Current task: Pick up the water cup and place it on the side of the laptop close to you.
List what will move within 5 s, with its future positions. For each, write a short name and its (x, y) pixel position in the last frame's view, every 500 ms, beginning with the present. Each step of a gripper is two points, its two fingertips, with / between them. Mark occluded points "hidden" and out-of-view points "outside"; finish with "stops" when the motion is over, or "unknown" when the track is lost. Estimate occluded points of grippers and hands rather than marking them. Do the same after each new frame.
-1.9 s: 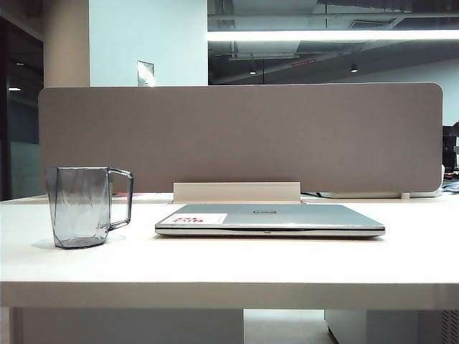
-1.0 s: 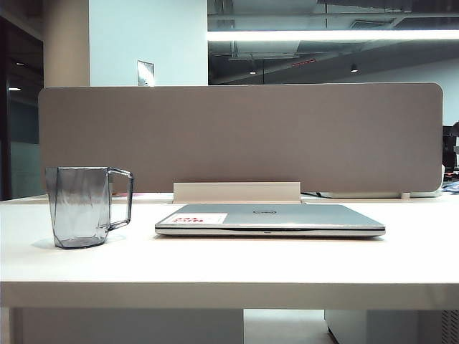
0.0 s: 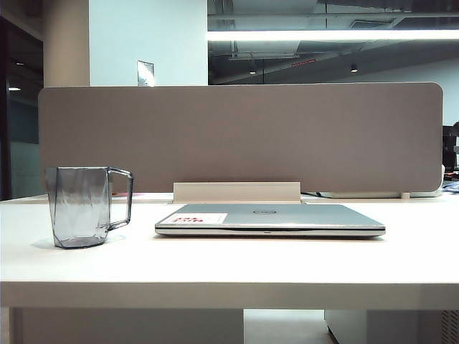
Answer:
robot's right gripper: outside (406, 58)/(406, 58) (324, 111)/(324, 111) (229, 143)/(229, 143) (181, 156)/(181, 156) (143, 166)/(156, 169) (136, 182)/(154, 184) (123, 188)/(149, 191) (116, 195)/(141, 197) (118, 204)/(143, 206) (127, 199)/(139, 200)

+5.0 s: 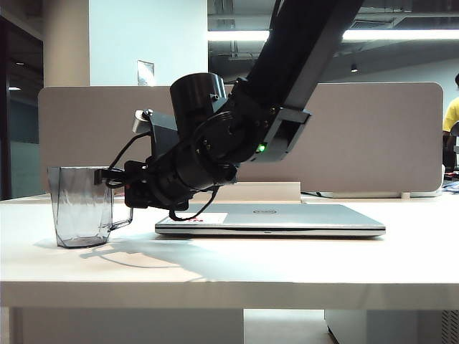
transparent cup with handle: (87, 207) (91, 206) (93, 165) (158, 124) (225, 120) (269, 147) (293, 175) (289, 201) (281, 210) stops
robot's right gripper: (127, 199)/(140, 200) (130, 197)/(136, 197) (133, 163)/(135, 163) (194, 121)/(195, 121) (263, 118)/(265, 119) (313, 146)/(315, 146) (337, 171)/(339, 172) (330, 193)/(332, 193) (322, 201)/(323, 201) (319, 205)/(328, 206) (321, 210)/(329, 210)

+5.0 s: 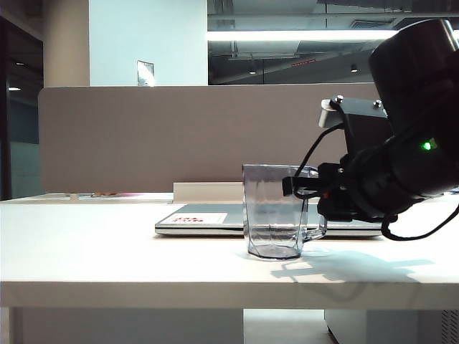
robot's right gripper: (321, 209)/(329, 210) (315, 195)/(326, 195) (317, 200)/(330, 200) (331, 197)/(344, 196) (324, 194)/(348, 194) (340, 185)/(366, 183) (368, 167)/(378, 167) (432, 135)/(432, 135) (443, 140)/(443, 140) outside outside

